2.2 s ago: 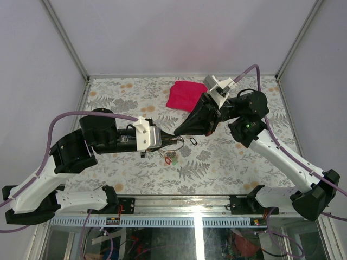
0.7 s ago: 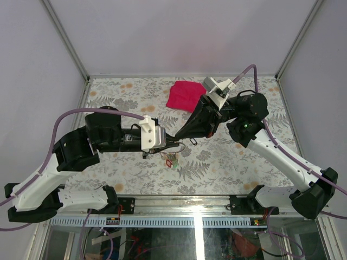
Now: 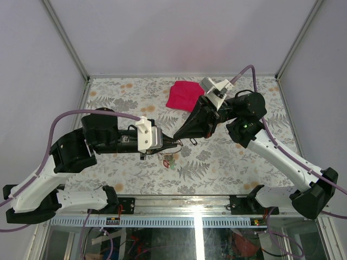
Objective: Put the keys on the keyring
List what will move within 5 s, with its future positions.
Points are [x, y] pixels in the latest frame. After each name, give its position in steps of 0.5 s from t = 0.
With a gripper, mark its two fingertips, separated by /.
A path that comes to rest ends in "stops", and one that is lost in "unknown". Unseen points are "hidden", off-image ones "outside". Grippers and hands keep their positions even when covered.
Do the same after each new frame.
robot's right gripper: [174, 137]/[174, 137] [174, 137]/[174, 137] [174, 137]/[174, 137] [175, 138]/[175, 138] [176, 136]/[176, 136] [176, 135]/[176, 135] [176, 136]/[176, 136] [175, 138]/[175, 138] [174, 140]/[174, 140] [171, 142]/[171, 142] [172, 145]/[172, 145]

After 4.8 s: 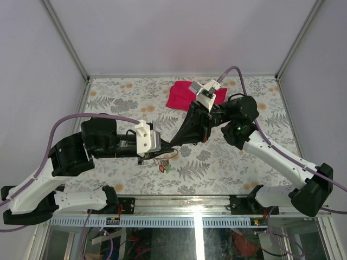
large keyring with keys: [165, 155] [166, 155] [167, 154] [167, 154] [165, 152] [160, 137] [156, 126] [158, 126] [161, 128] [163, 128] [164, 126]
key with black tag: [175, 146] [176, 146] [176, 146] [176, 147] [177, 149] [170, 135] [164, 123] [165, 122] [167, 122] [169, 122] [171, 120]
robot's left gripper: [174, 145]/[174, 146] [175, 145]/[176, 146] [176, 144]/[176, 145] [175, 143]/[175, 144] [172, 139]/[172, 141] [164, 118]/[165, 119] [162, 114]/[162, 116] [164, 113]/[165, 114] [166, 114]/[167, 115] [169, 113]/[169, 115] [170, 112]/[170, 113]
robot's right gripper: [171, 145]/[171, 145] [173, 145]/[173, 145] [173, 145]/[173, 145] [173, 144]/[173, 144] [174, 144]/[174, 144] [188, 156]/[185, 152] [190, 137]/[190, 127] [181, 136]/[184, 122] [179, 129]/[182, 116] [180, 128]/[183, 115] [181, 126]/[186, 113]

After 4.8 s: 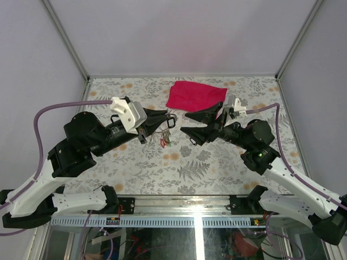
large keyring with keys: [164, 127] [165, 125] [166, 123] [165, 117] [164, 112] [167, 113] [169, 113] [169, 114] [169, 114] [173, 116] [174, 118]
key with black tag: [171, 121] [172, 118] [174, 114] [174, 109] [174, 103] [176, 101] [177, 102] [177, 105] [176, 107] [180, 110] [180, 111]
robot's left gripper: [170, 113]/[170, 114] [168, 110]/[168, 112] [171, 105]/[172, 105] [170, 95]/[171, 96] [170, 95]/[171, 96] [172, 95]/[173, 96] [173, 96]/[174, 96] [171, 94]/[178, 99] [171, 94]/[176, 97] [156, 92]/[166, 99] [170, 103]/[179, 110]
robot's right gripper: [181, 127]/[186, 113] [182, 125]/[187, 111] [183, 135]/[187, 119] [166, 139]/[171, 121] [168, 127]/[173, 112] [158, 119]/[164, 109] [156, 115]/[159, 110] [157, 113]/[157, 113] [157, 113]/[157, 113] [161, 115]/[161, 115] [161, 118]/[161, 118]

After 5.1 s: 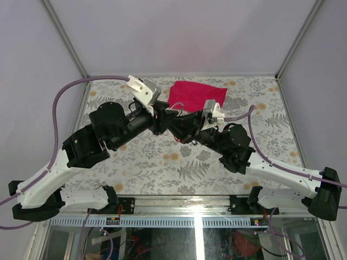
large keyring with keys: [174, 118] [173, 119] [173, 122] [175, 127] [177, 131] [180, 127] [184, 125] stops
robot's left gripper: [171, 105]/[178, 111] [174, 110]/[174, 111] [173, 113]/[174, 113] [176, 119]/[177, 119] [180, 124]/[181, 124] [169, 123]/[175, 132] [166, 128]/[172, 137] [168, 129]/[173, 137] [164, 126]/[170, 134] [169, 127]/[172, 131] [169, 127]/[171, 130]
robot's right gripper: [161, 118]/[161, 118] [162, 127]/[165, 118] [191, 128]/[197, 117] [182, 124]/[191, 112] [182, 116]/[184, 114] [187, 115]/[187, 115] [192, 113]/[192, 113] stops

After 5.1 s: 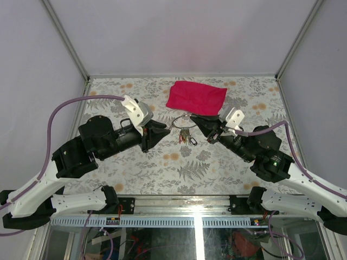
large keyring with keys: [184, 125] [184, 127] [188, 119] [190, 116] [192, 116] stops
robot's left gripper: [168, 127]/[171, 130] [167, 124]/[170, 128] [158, 114]/[163, 119] [162, 112]/[168, 117] [152, 113]/[159, 118] [160, 107]/[166, 114] [162, 105]/[168, 113] [168, 105]/[175, 113] [172, 108]/[178, 117] [172, 106]/[177, 111] [173, 105]/[177, 111]
robot's right gripper: [192, 115]/[192, 115] [191, 116]/[191, 116] [196, 110]/[196, 110] [199, 107]/[199, 107] [203, 109]/[203, 109] [204, 106]/[204, 106] [201, 107]/[201, 107] stops

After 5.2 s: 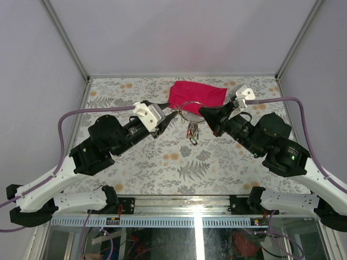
large keyring with keys: [192, 115] [193, 129] [199, 140] [196, 143] [196, 144] [195, 144] [196, 144] [197, 145] [196, 145] [199, 147] [201, 150]
robot's left gripper: [173, 105]/[178, 112] [157, 107]/[165, 116] [161, 121]/[168, 130] [170, 132]/[174, 142] [179, 140]/[183, 147] [183, 144]/[185, 148] [185, 147]/[185, 147] [186, 146]/[186, 147] [187, 147]/[187, 147] [189, 146]/[189, 146] [191, 147]/[191, 147]
robot's right gripper: [200, 108]/[200, 108] [201, 119]/[201, 119] [206, 128]/[206, 128] [202, 132]/[202, 132] [201, 132]/[201, 132] [201, 132]/[201, 132] [201, 132]/[201, 132] [203, 132]/[203, 132] [201, 135]/[203, 131] [199, 144]/[203, 131] [193, 149]/[194, 137]

